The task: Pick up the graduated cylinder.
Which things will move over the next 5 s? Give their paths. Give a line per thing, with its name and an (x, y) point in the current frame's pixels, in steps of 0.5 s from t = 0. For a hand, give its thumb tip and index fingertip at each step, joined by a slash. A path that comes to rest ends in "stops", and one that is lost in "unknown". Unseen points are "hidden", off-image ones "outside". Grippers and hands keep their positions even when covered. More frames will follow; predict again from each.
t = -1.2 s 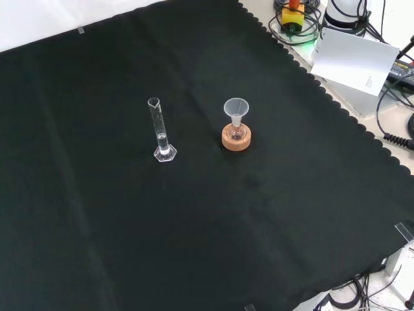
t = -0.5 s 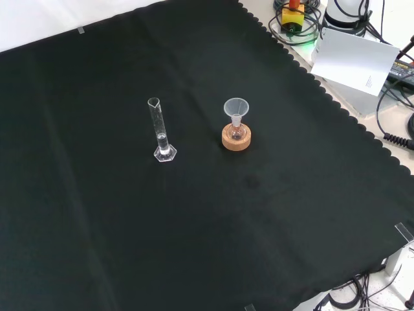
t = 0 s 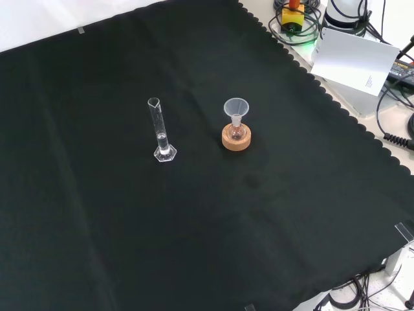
white five-fingered robot hand: outside outside (179, 22)/(139, 13) (168, 48)/(128, 43) (157, 50)/(116, 41) (165, 92)/(125, 89) (164, 106)/(125, 105) (167, 111)/(127, 111) (170, 115)/(131, 116) (170, 120)/(132, 121) (169, 124)/(132, 125)

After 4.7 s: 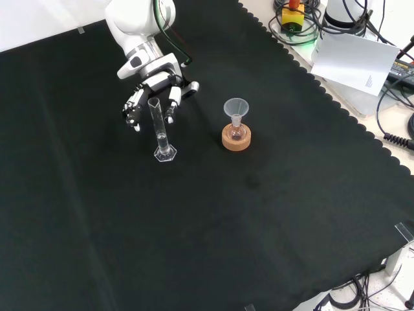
glass graduated cylinder: (160, 132) (160, 132) (160, 132) (160, 132) (160, 132) (160, 132) (160, 132) (161, 132) (160, 130) (159, 122) (159, 100)
white five-fingered robot hand: (169, 122)/(132, 123) (169, 126)/(133, 126) (170, 127)/(136, 129) (172, 129)/(139, 132) (175, 131)/(142, 134) (174, 132)/(145, 136) (173, 132)/(147, 137) (170, 132)/(149, 137) (169, 132)/(153, 135) (169, 126)/(152, 130) (168, 105)/(151, 107)

